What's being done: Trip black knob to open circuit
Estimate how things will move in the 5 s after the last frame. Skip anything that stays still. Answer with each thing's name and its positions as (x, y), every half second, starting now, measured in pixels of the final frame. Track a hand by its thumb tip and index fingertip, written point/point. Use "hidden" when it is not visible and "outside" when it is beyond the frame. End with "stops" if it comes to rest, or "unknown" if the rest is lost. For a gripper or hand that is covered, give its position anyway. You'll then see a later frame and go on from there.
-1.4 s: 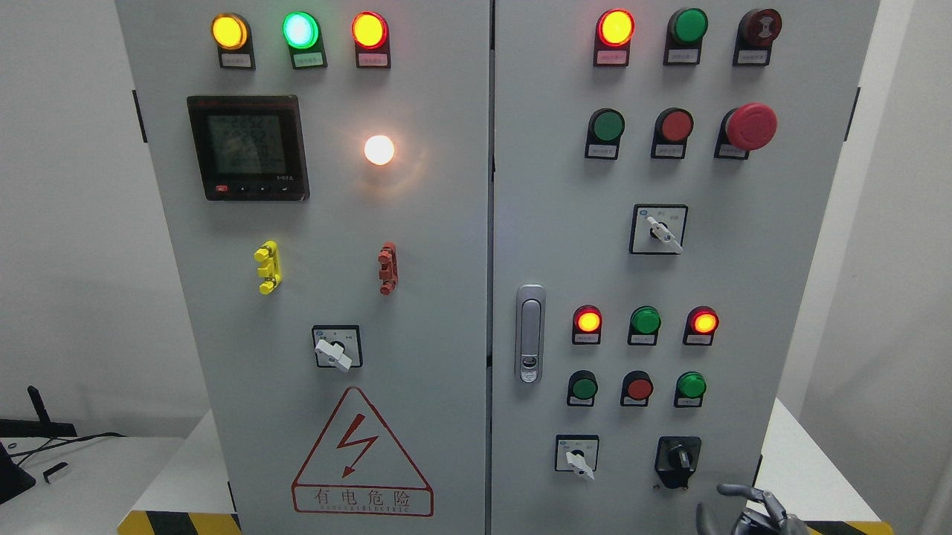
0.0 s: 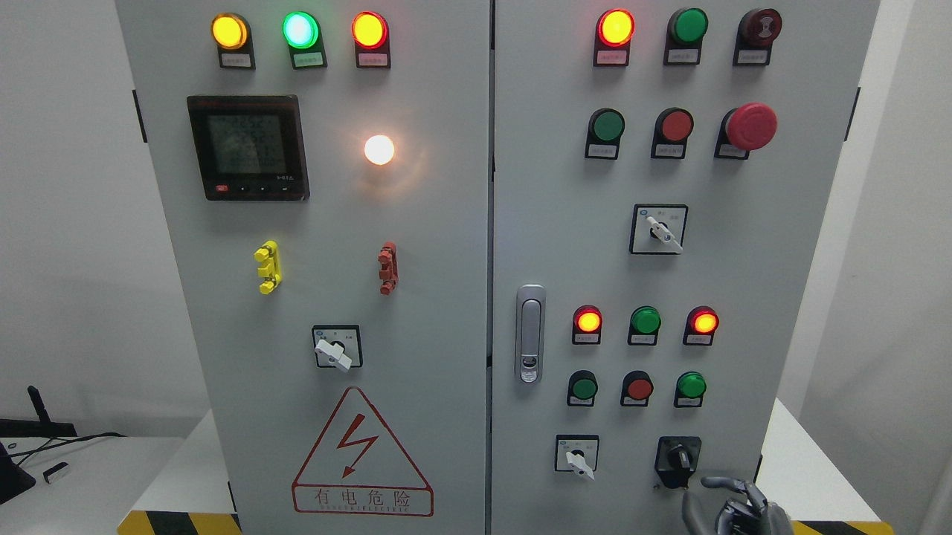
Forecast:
grey robot hand: (687, 495)/(704, 481) (684, 493)/(700, 481) (682, 491)/(697, 478) (681, 488)/(694, 476) (680, 485)/(692, 474) (677, 484)/(690, 475) (672, 483)/(689, 476) (670, 481)/(689, 474) (668, 481)/(687, 474) (664, 481)/(685, 474) (658, 481)/(682, 475)

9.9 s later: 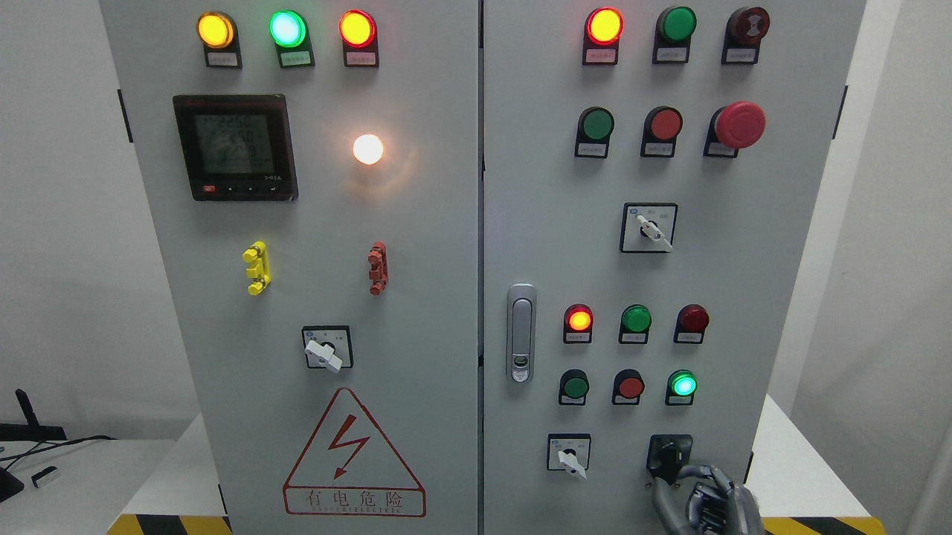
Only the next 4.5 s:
grey robot hand: (659, 480)/(680, 473) (661, 481)/(681, 473) (663, 481)/(681, 474) (674, 487)/(690, 475) (684, 492)/(698, 475) (691, 508)/(705, 493) (693, 534)/(707, 528) outside outside outside

